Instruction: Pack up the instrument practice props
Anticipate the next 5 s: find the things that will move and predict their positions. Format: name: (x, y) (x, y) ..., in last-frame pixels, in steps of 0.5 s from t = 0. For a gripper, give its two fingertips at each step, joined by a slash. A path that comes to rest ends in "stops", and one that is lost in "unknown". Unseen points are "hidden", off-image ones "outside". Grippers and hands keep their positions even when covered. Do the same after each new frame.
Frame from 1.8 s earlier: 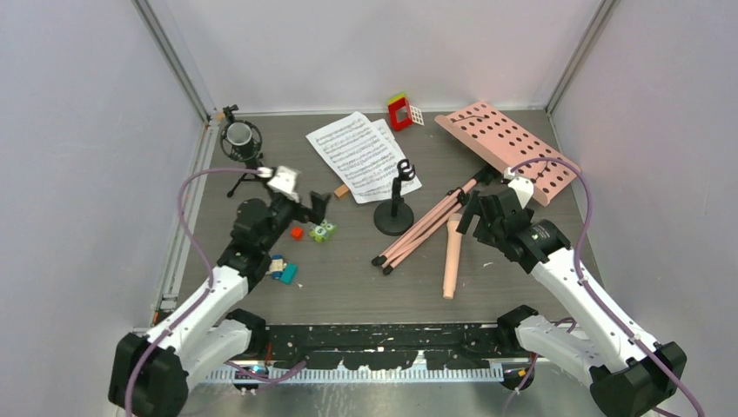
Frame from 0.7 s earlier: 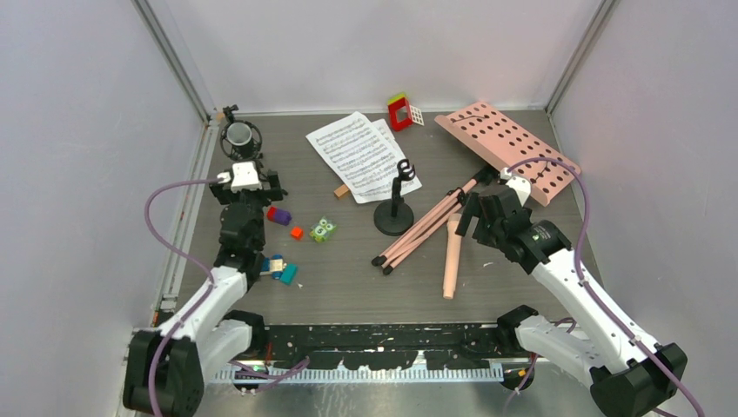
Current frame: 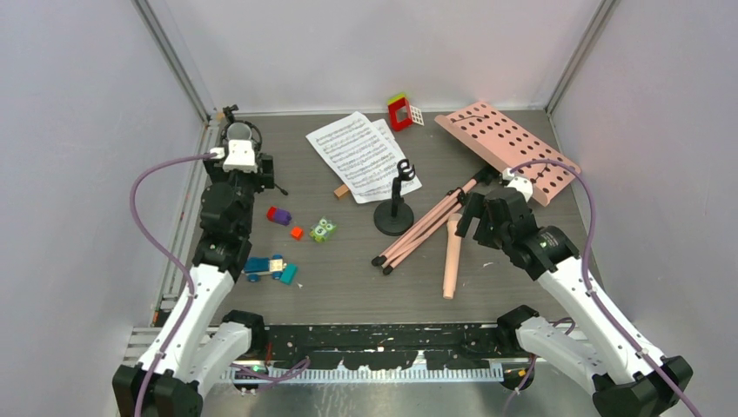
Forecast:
black microphone with silver head: (242, 139) hidden hidden hidden hidden hidden (241, 113) (243, 109) (264, 120) (302, 159) (353, 251)
robot's left gripper: (228, 152)/(263, 154) (228, 140)/(255, 141) (235, 138)/(244, 138) (219, 122)/(253, 122) (222, 122)/(261, 123) (227, 119)/(247, 119) (233, 94)/(253, 99) (226, 73)/(248, 82) (232, 62)/(254, 76) (302, 97)/(312, 111) (333, 139)/(340, 149)
robot's right gripper: (461, 225)/(495, 235) (462, 226)/(496, 236) (463, 227)/(497, 237) (463, 227)/(497, 237) (462, 228)/(496, 237) (462, 228)/(496, 237) (461, 228)/(496, 237) (460, 229)/(494, 238) (462, 228)/(496, 237) (442, 205)/(466, 199) (387, 220)/(406, 202)

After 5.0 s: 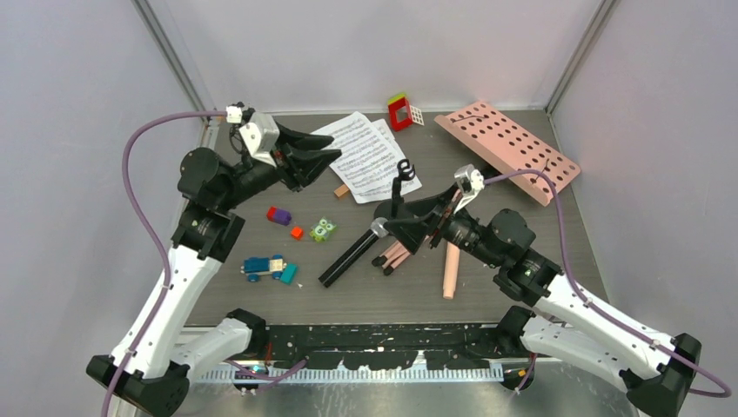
black microphone with silver head: (354, 252) (342, 249) (330, 246) (323, 241) (326, 243) (333, 240) (369, 252) (414, 266) (436, 267) (445, 263) (447, 262)
pink toy microphone: (453, 256) (453, 256) (453, 256) (453, 256) (453, 256) (453, 256) (453, 256) (453, 256) (463, 258) (484, 263) (511, 277)
robot's left gripper: (334, 139)/(340, 149) (320, 191)/(335, 204) (325, 240)/(344, 248) (320, 237)/(341, 245) (316, 237)/(335, 245) (327, 245)/(338, 248) (360, 251)/(371, 254) (416, 268)/(428, 270) (431, 270)/(443, 272) (439, 263)/(451, 265) (434, 257)/(461, 261)
robot's right gripper: (387, 220)/(406, 202) (423, 218)/(448, 207) (432, 227)/(458, 220) (433, 229)/(460, 223) (434, 228)/(460, 222) (439, 227)/(467, 224) (478, 222)/(505, 228) (499, 225)/(522, 235) (503, 226)/(527, 237) (505, 227)/(530, 239) (510, 225)/(541, 244)

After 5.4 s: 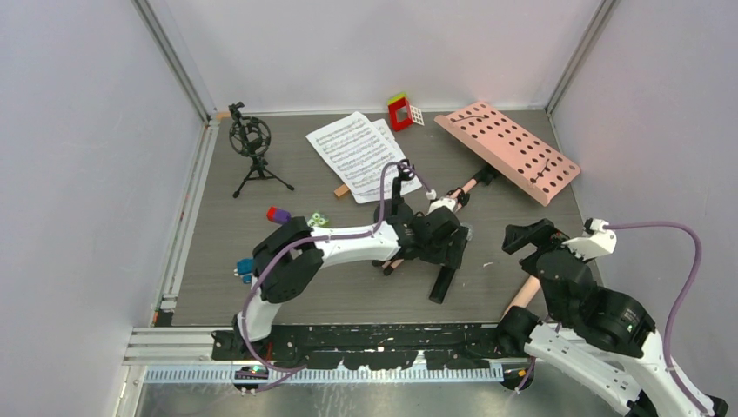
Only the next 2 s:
black microphone with silver head: (451, 264) (454, 265) (458, 268) (470, 273) (476, 278)
robot's left gripper: (429, 254)/(460, 262) (429, 241)/(462, 255) (366, 233)/(400, 249) (269, 241)/(304, 245) (264, 244)/(300, 249)
robot's right gripper: (509, 227)/(539, 246) (512, 225)/(541, 243) (506, 225)/(536, 236) (490, 231)/(522, 233) (488, 232)/(521, 234)

